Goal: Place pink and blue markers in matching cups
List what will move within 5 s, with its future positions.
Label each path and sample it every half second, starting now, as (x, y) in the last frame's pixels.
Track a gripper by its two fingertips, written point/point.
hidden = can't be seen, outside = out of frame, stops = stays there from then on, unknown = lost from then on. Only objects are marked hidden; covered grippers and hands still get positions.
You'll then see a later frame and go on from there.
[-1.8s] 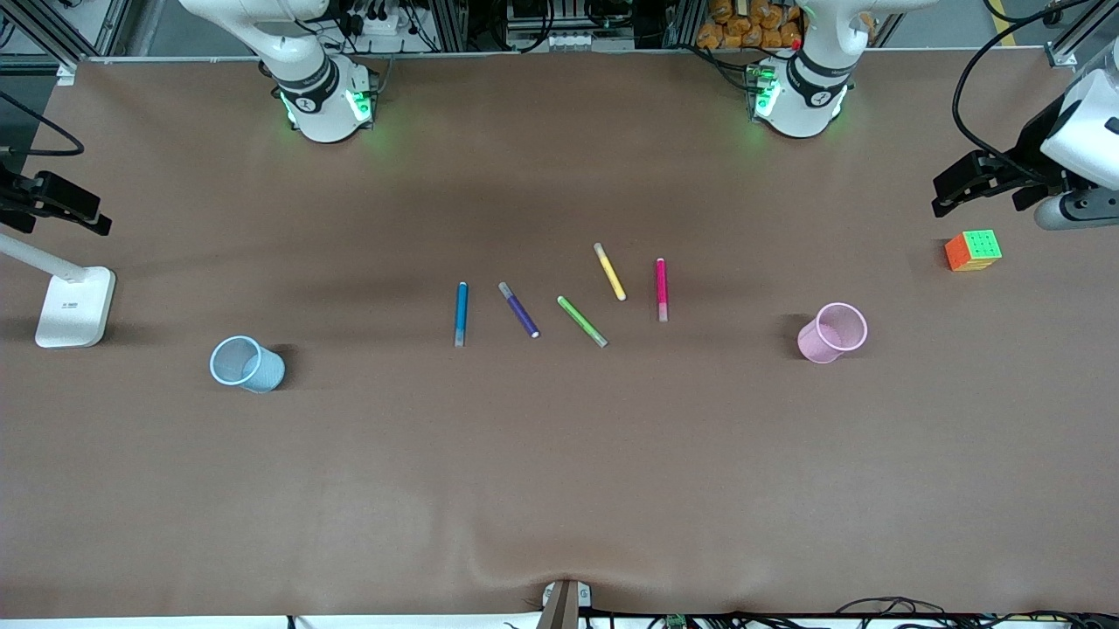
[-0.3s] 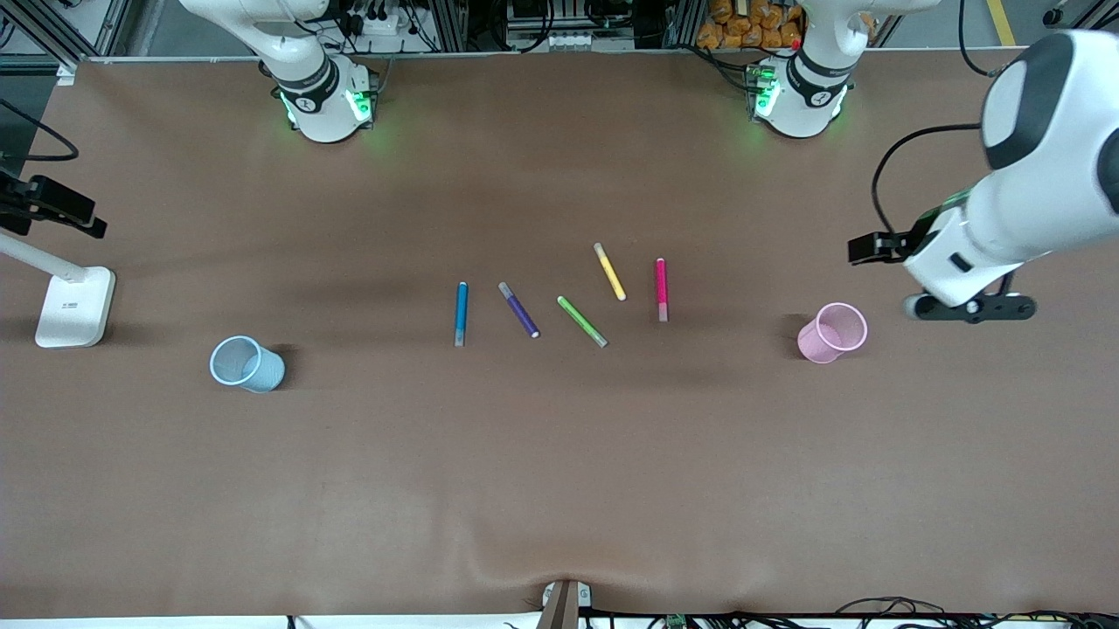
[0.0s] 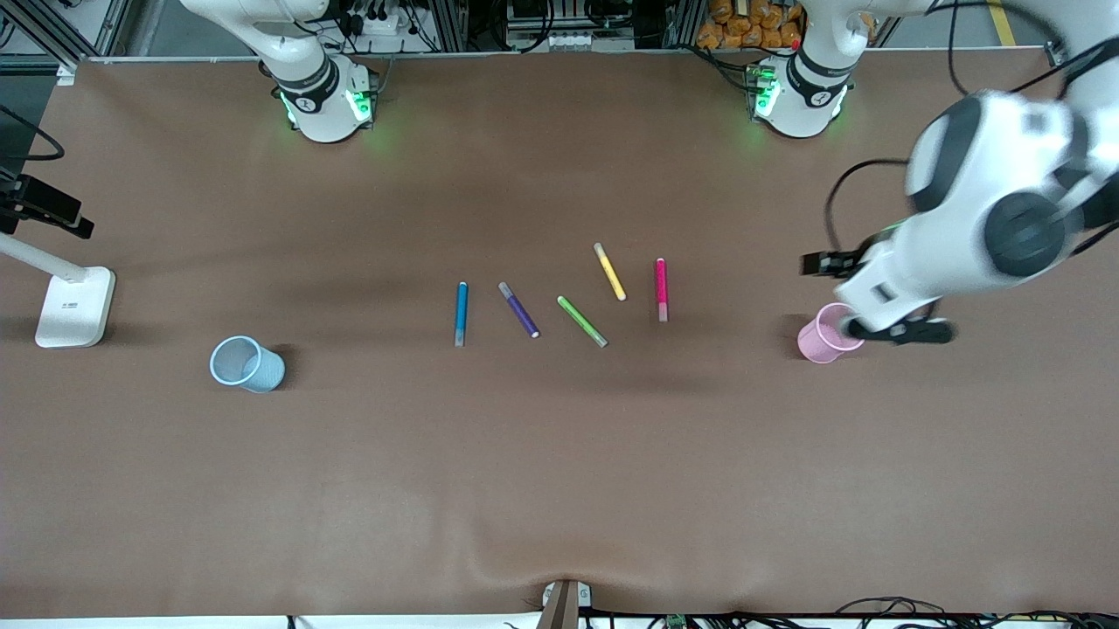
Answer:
pink marker: (661, 290) (661, 290) (661, 290) (661, 290) (661, 290) (661, 290) (661, 290) (661, 290) (661, 290) (684, 298) (716, 308)
robot's left gripper: (809, 276)/(871, 277) (761, 291)/(818, 293) (719, 297)/(772, 299) (686, 314)/(732, 311) (661, 309)/(702, 304) (652, 307)/(683, 302) (649, 307)/(678, 302) (651, 306)/(677, 302) (652, 309)/(673, 305) (656, 308)/(664, 307) (700, 331)/(709, 329)
robot's right gripper: (17, 228)/(88, 232) (14, 232)/(86, 236) (25, 233)/(97, 236) (37, 235)/(109, 236) (36, 237)/(108, 238) (56, 240)/(129, 238) (67, 235)/(140, 232) (52, 224)/(123, 225) (116, 269)/(183, 265) (283, 321)/(335, 313) (394, 332)/(443, 329)

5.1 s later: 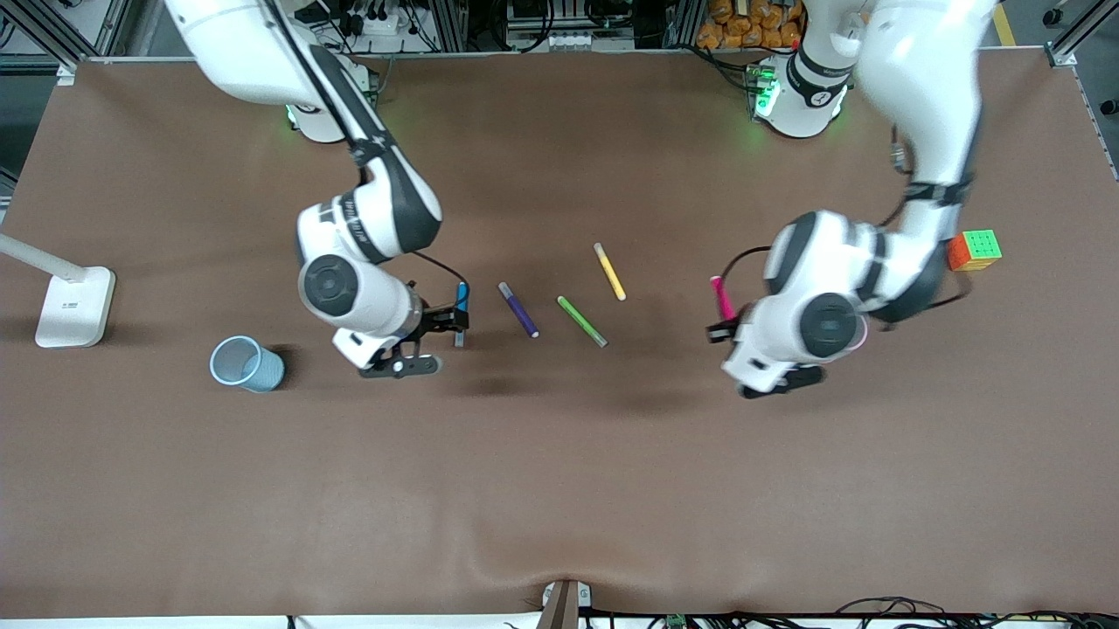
pink marker: (726, 311) (810, 310) (880, 302) (896, 299) (890, 321) (880, 341) (866, 343) (855, 336) stops
blue marker: (462, 314) (462, 314) (462, 314) (462, 314) (455, 320) (405, 339) (333, 358) (279, 362) (247, 356) (229, 357) (232, 362)
robot's left gripper: (732, 330)/(741, 328) (824, 342)/(834, 338) (888, 323)/(899, 319) (912, 317)/(923, 312) (899, 341)/(908, 334) (902, 363)/(909, 355) (887, 358)/(893, 350) (872, 349)/(876, 341) (871, 347)/(875, 339) (861, 348)/(867, 338) (850, 370)/(876, 330)
robot's right gripper: (409, 332)/(457, 328) (422, 336)/(467, 328) (433, 333)/(476, 326) (446, 332)/(472, 328) (451, 334)/(459, 333) (410, 358)/(418, 356) (331, 389)/(340, 385) (264, 380)/(273, 374) (239, 364)/(245, 356) (243, 367)/(248, 358) (244, 376)/(248, 367)

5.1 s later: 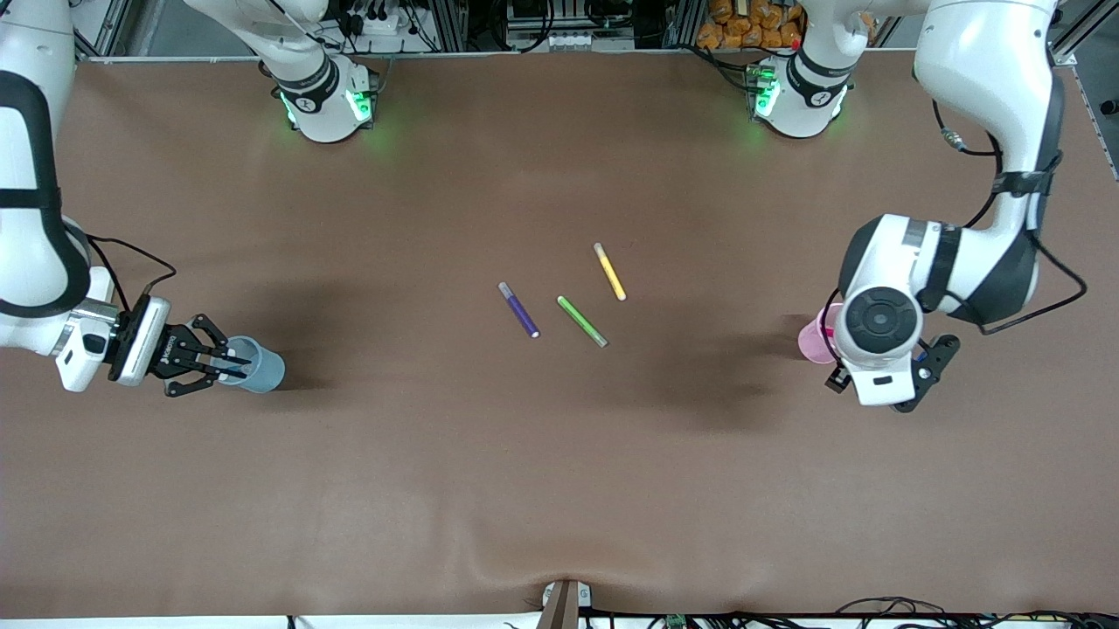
robot's left gripper: (846, 375)/(877, 331) (879, 363)/(921, 321) (911, 329)/(969, 294) (908, 320)/(972, 298) (936, 300)/(1005, 285) (938, 262)/(1007, 250) (958, 241)/(1029, 230) (953, 216)/(1025, 206) (960, 211)/(1033, 201) stops
robot's right gripper: (244, 374)/(248, 365) (243, 360)/(245, 350) (236, 365)/(238, 355) (212, 392)/(223, 344) (170, 398)/(189, 343) (134, 380)/(170, 328) (91, 334)/(149, 294) (97, 259)/(158, 248) (74, 238)/(138, 242) (68, 230)/(132, 236) (61, 230)/(127, 236)

